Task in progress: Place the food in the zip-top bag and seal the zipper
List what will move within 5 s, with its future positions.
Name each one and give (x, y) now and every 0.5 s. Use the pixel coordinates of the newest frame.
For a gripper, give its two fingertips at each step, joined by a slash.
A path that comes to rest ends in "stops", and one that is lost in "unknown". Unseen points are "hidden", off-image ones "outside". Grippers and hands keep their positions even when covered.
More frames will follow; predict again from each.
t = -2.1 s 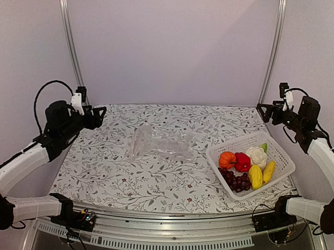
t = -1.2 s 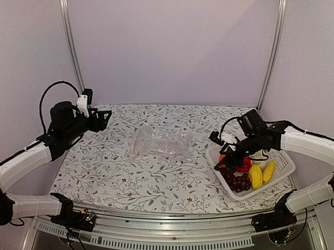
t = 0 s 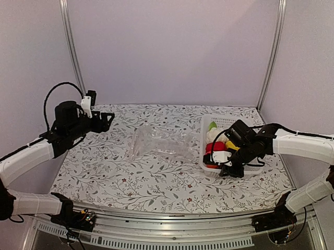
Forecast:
clear zip-top bag: (162, 143) (162, 143) (162, 143) (168, 143) (171, 139) (166, 128) (152, 112) (167, 137) (169, 133) (168, 131) (169, 137)
robot's left gripper: (101, 114)/(114, 116) (112, 138)/(121, 135) (121, 146)/(127, 143) (132, 146)/(138, 142) (150, 139)/(156, 135) (146, 119)/(146, 119) (158, 111)/(158, 111) (169, 135)/(169, 135) (171, 130)/(171, 130) (168, 121)/(168, 121) (159, 135)/(159, 135)
robot's right gripper: (221, 175)/(221, 172) (223, 172)/(223, 159) (222, 166)/(222, 152) (221, 166)/(221, 152) (224, 165)/(223, 151) (222, 153)/(224, 140) (196, 112)/(202, 103) (189, 121)/(198, 118) (184, 130)/(193, 129) (188, 134)/(197, 132) (212, 137)/(216, 128)

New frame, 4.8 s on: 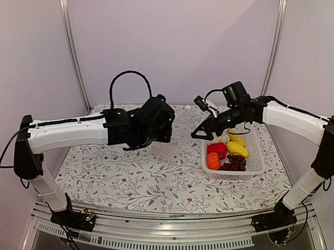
clear zip-top bag: (170, 133) (168, 142) (167, 141) (166, 141) (166, 141) (167, 139) (167, 134) (166, 135) (161, 133) (156, 129) (156, 129)
small orange pumpkin: (213, 161) (213, 161) (213, 161) (213, 161) (214, 145) (201, 128) (190, 126) (180, 132) (160, 141) (147, 145) (147, 146)
robot's left gripper: (163, 127)/(163, 127) (159, 136)/(159, 136) (159, 136)/(159, 136) (159, 136)/(159, 136) (160, 136)/(160, 136) (168, 135)/(168, 135) (173, 125)/(173, 125) (175, 124)/(175, 124) (158, 124)/(158, 124) (152, 117)/(152, 117) (153, 118)/(153, 118)
robot's right gripper: (192, 136)/(199, 129) (218, 156)/(221, 146) (217, 163)/(217, 149) (215, 164)/(215, 154) (217, 151)/(217, 145) (207, 126)/(206, 119) (193, 128)/(193, 122) (185, 129)/(190, 119) (205, 115)/(209, 103) (219, 146)/(224, 137) (218, 154)/(224, 143)

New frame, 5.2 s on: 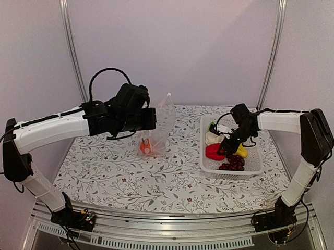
clear zip-top bag: (156, 129) (158, 131) (159, 132) (158, 133) (157, 133) (159, 135) (159, 135) (161, 136) (163, 137) (163, 137) (161, 135)
small orange pumpkin: (147, 146) (148, 147) (149, 148) (146, 148) (140, 149) (139, 150) (137, 149) (137, 150) (138, 151) stops
red bell pepper: (215, 152) (216, 126) (197, 107) (179, 117) (174, 127) (172, 136) (153, 148) stops
robot's left gripper: (153, 119)/(153, 119) (155, 121)/(155, 121) (160, 123)/(160, 123) (160, 122)/(160, 122) (160, 120)/(160, 120) (163, 122)/(163, 122) (160, 121)/(160, 121) (154, 125)/(162, 124) (156, 136)/(168, 135) (162, 141)/(174, 141) (162, 137)/(162, 137)
robot's right gripper: (219, 153)/(222, 147) (222, 127)/(226, 121) (205, 107)/(206, 99) (182, 116)/(181, 110) (179, 129)/(182, 124) (169, 131)/(177, 119) (179, 118)/(187, 110) (181, 128)/(181, 128) (179, 122)/(179, 122) (179, 121)/(179, 121) (182, 122)/(184, 122)

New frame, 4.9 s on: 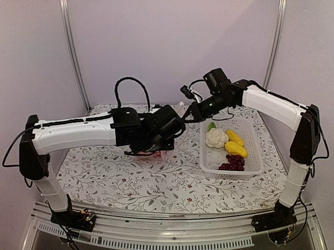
clear zip-top bag: (162, 135) (157, 131) (159, 133) (160, 134) (161, 135) (162, 135) (167, 133) (171, 135) (167, 132) (158, 130) (156, 130)
small orange pumpkin: (140, 150) (141, 148) (142, 148) (142, 149) (142, 149) (142, 149) (150, 152) (160, 158) (157, 159) (152, 158) (152, 157)
red bell pepper: (154, 147) (156, 144) (157, 147) (157, 148) (158, 149) (158, 148) (166, 147) (174, 148) (171, 147) (164, 145) (162, 140)
smooth yellow squash: (236, 149) (236, 149) (236, 149) (237, 149) (235, 140) (216, 107) (194, 96) (182, 96) (175, 118) (166, 130) (154, 133)
robot's left gripper: (163, 140)/(163, 140) (150, 124)/(150, 124) (153, 125)/(153, 125) (154, 126)/(154, 126) (155, 127)/(155, 127) (158, 128)/(158, 128) (167, 121)/(167, 121) (170, 114)/(170, 114) (161, 118)/(161, 118) (139, 116)/(139, 116) (142, 117)/(142, 117)
robot's right gripper: (182, 121)/(183, 121) (205, 115)/(211, 110) (227, 143)/(232, 137) (230, 151)/(236, 143) (229, 141)/(234, 136) (216, 103)/(219, 100) (191, 85)/(192, 81) (180, 88)/(182, 85) (175, 96)/(179, 90) (202, 89)/(208, 83) (227, 112)/(231, 108)

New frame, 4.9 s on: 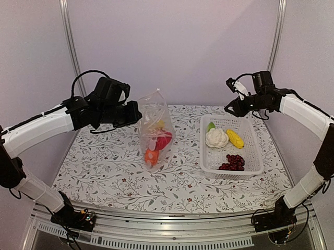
clear zip-top bag: (156, 130) (158, 131) (158, 131) (159, 131) (160, 131) (161, 131) (161, 132) (161, 132) (161, 133) (159, 135) (158, 136)
smooth yellow squash: (156, 130) (149, 144) stops
yellow corn cob: (235, 139) (235, 139) (235, 140) (236, 139) (232, 109) (192, 97) (167, 90) (164, 104) (170, 139) (165, 147) (162, 153)
robot's left gripper: (141, 116)/(141, 116) (144, 118)/(144, 118) (145, 119)/(145, 119) (147, 119)/(147, 119) (150, 118)/(150, 118) (152, 116)/(152, 116) (152, 117)/(152, 117) (152, 116)/(152, 116) (152, 116)/(152, 116) (155, 114)/(156, 114) (152, 113)/(157, 111)
robot's right gripper: (225, 109)/(231, 105) (229, 130)/(233, 127) (228, 134)/(233, 131) (231, 135)/(235, 132) (226, 104)/(229, 102) (186, 89)/(188, 86) (161, 80)/(164, 78) (155, 87)/(162, 83) (170, 105)/(170, 93) (175, 130)/(172, 116) (167, 130)/(167, 130)

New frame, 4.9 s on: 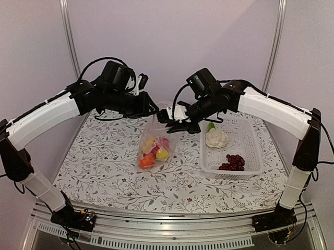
white plastic basket: (231, 147) (231, 147) (231, 147) (231, 147) (231, 147) (231, 147) (231, 147) (229, 144) (227, 139) (226, 136) (226, 136)
white cauliflower with green leaf: (216, 137) (216, 137) (216, 137) (216, 137) (216, 137) (216, 137) (216, 137) (215, 134) (216, 130) (218, 127) (217, 127)
dark red grape bunch: (233, 164) (233, 164) (233, 164) (233, 164) (233, 164) (233, 164) (233, 164) (231, 160) (230, 155) (230, 151) (230, 151)
robot's left gripper: (155, 112)/(159, 111) (146, 119)/(152, 118) (148, 118)/(148, 118) (143, 116)/(143, 116) (142, 116)/(142, 116) (142, 117)/(142, 117) (142, 116)/(142, 116) (142, 117)/(142, 117) (141, 118)/(141, 118) (143, 119)/(143, 119) (143, 121)/(143, 121)
robot's right gripper: (168, 132)/(167, 128) (165, 129)/(164, 129) (160, 124)/(160, 121) (168, 131)/(167, 117) (213, 128)/(215, 119) (223, 141)/(227, 130) (220, 144)/(222, 134) (216, 148)/(219, 134) (221, 136)/(223, 127) (227, 115)/(227, 114) (225, 113)/(231, 108)

